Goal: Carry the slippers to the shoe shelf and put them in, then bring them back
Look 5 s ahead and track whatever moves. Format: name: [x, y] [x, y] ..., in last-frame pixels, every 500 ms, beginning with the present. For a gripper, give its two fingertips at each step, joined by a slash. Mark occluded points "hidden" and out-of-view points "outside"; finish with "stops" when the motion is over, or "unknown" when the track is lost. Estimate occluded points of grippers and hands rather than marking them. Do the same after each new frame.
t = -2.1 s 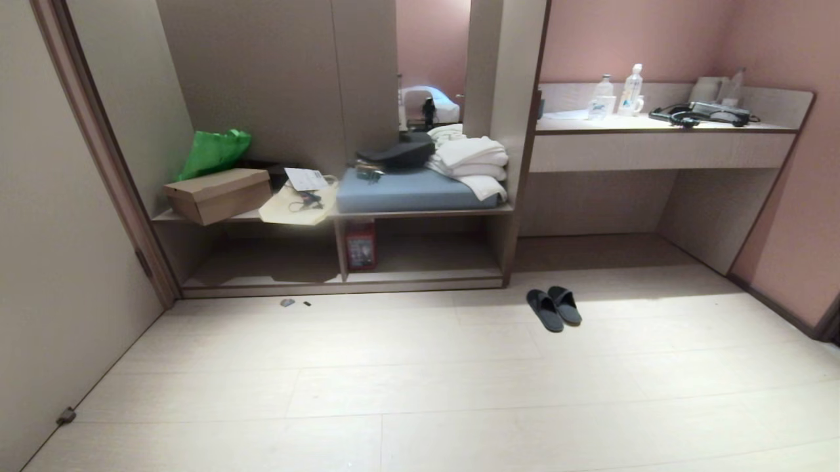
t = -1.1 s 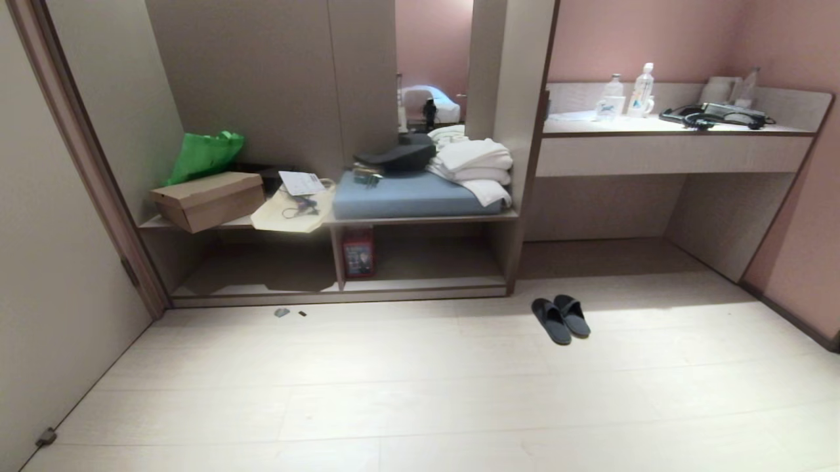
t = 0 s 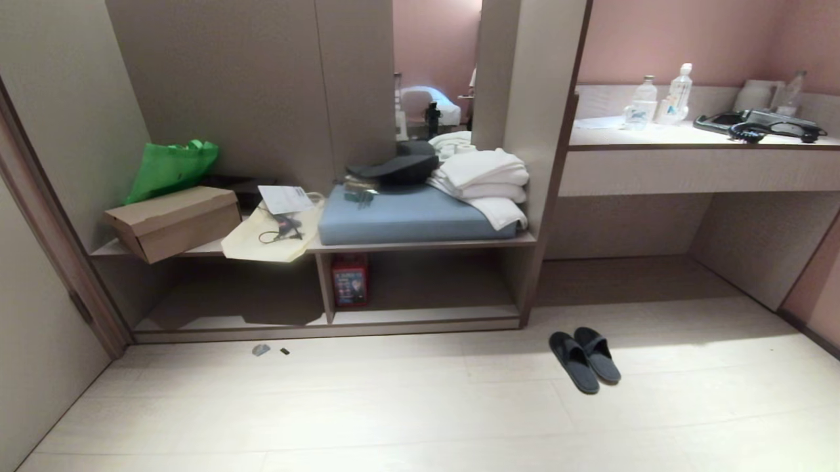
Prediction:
dark grey slipper: [574, 362] [587, 386] [601, 410] [616, 437] [622, 450] [605, 450] [574, 452] [544, 453] [528, 451] [528, 438] [529, 420]
dark grey slipper: [597, 355] [612, 378] [627, 401] [645, 428] [652, 439] [636, 439] [606, 442] [577, 443] [560, 442] [561, 429] [562, 410]

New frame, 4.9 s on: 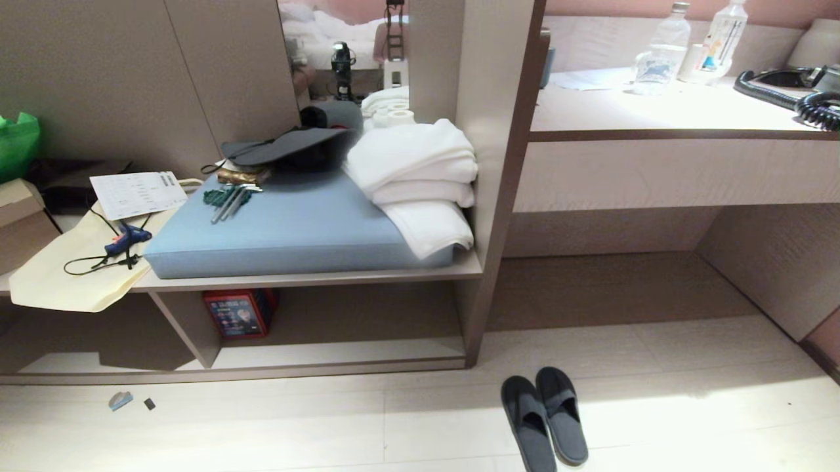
dark grey slipper: [529, 425] [530, 408] [532, 388] [535, 370] [539, 353] [545, 336] [551, 319] [560, 303] [571, 287] [586, 271] [605, 254]
dark grey slipper: [562, 416] [563, 395] [567, 376] [572, 358] [579, 340] [588, 322] [596, 305] [608, 288] [625, 271] [645, 254] [671, 237]

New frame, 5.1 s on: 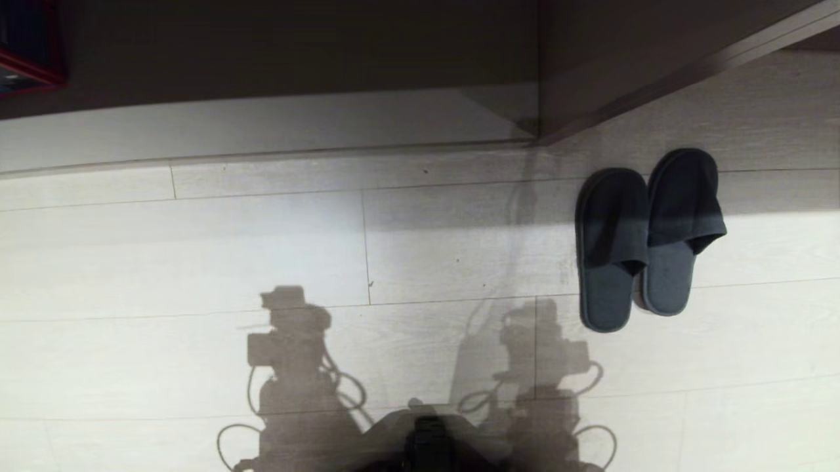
dark grey slipper: [610, 249] [619, 243] [625, 239] [625, 239] [626, 239] [626, 239] [626, 239] [626, 238] [626, 236] [626, 231] [626, 227]
dark grey slipper: [679, 232] [692, 226] [700, 222] stops
robot's right gripper: outside outside outside [750, 321]/[757, 319] [685, 298]/[735, 288] [652, 295]/[712, 280] [661, 282]/[735, 268] [655, 257]/[732, 250] [645, 240]/[720, 234] [640, 228]/[714, 223] [637, 222]/[710, 217]

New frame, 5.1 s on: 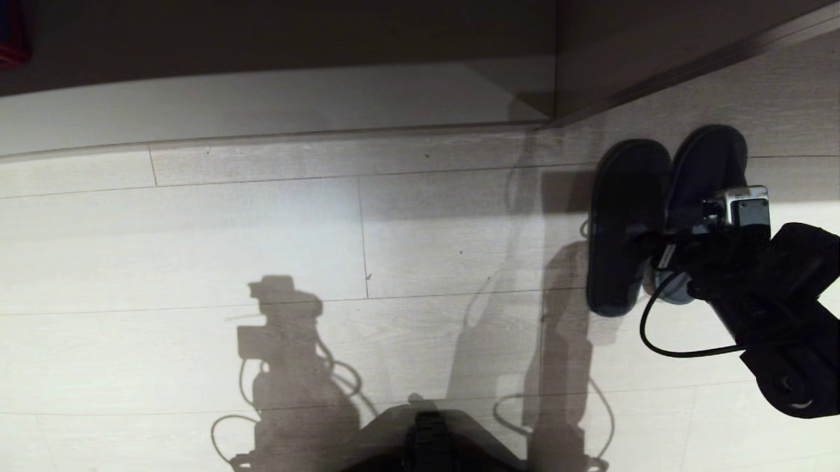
dark grey slipper: [626, 227] [626, 226] [627, 220] [628, 213] [630, 205] [643, 201] [682, 199] [747, 205] [819, 261] hidden hidden
dark grey slipper: [701, 215] [701, 214] [704, 208] [708, 200] [712, 192] [697, 191] [741, 183] [800, 188] hidden hidden hidden
robot's right gripper: [638, 219]/[711, 215] [634, 220]/[706, 217] [635, 200]/[708, 196] [637, 193]/[695, 189] [652, 198]/[663, 197] [670, 192]/[673, 192] [706, 183]/[708, 183] [766, 182]/[769, 182] outside outside outside

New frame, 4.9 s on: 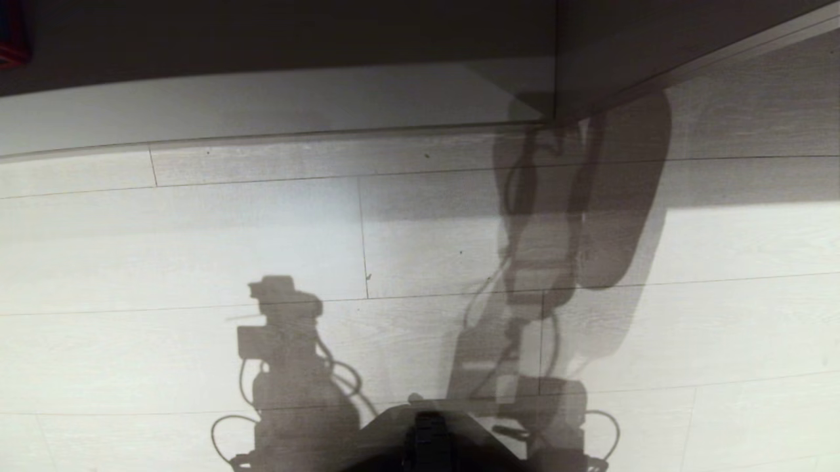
dark grey slipper: hidden hidden [832, 426] [806, 453] stops
dark grey slipper: hidden hidden [839, 400] [836, 423] [836, 429] stops

